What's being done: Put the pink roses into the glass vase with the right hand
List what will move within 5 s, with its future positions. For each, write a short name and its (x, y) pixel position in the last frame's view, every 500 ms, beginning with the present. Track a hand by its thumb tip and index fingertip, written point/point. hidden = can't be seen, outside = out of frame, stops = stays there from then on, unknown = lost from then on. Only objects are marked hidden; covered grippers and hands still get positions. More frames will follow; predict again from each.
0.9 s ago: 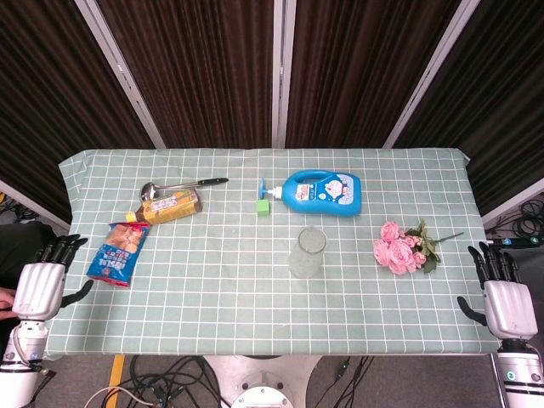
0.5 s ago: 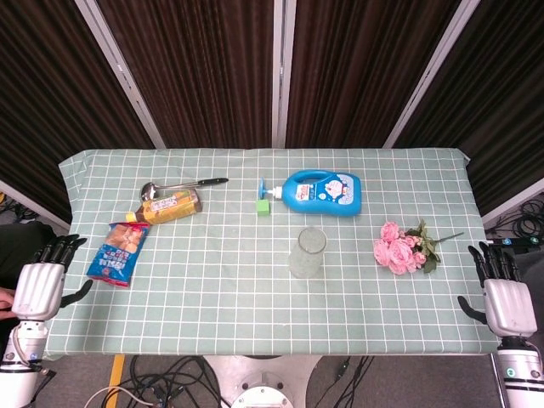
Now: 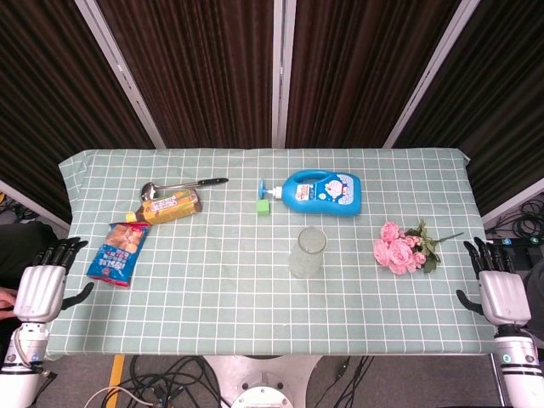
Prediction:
pink rose bouquet: (409, 247) (409, 247) (409, 247) (409, 247) (408, 246) (410, 245) (411, 234) (400, 202) (370, 203) (363, 207) (352, 210)
right robot hand: (457, 291)/(465, 241) (434, 276)/(434, 229) (418, 270)/(411, 224) (412, 266)/(402, 220) (409, 263)/(401, 224) (411, 263)/(404, 229) (416, 256)/(410, 218) (415, 224)/(399, 163) (386, 230)/(358, 167) (376, 233)/(349, 180) (363, 233)/(340, 186)

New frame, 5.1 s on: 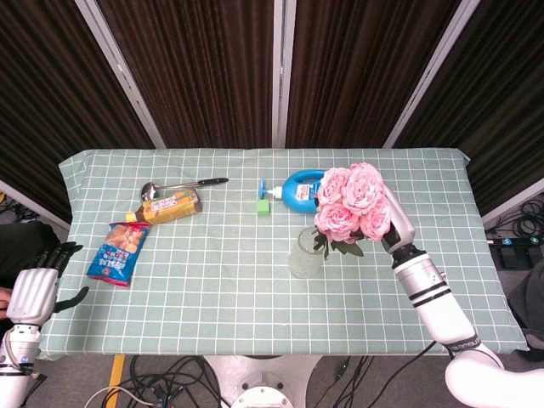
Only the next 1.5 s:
pink rose bouquet: (349, 211) (332, 218) (313, 226) (303, 225)
right robot hand: (360, 233)/(337, 187) (343, 239)/(323, 198) (326, 255)/(320, 192) (327, 248)/(332, 185)

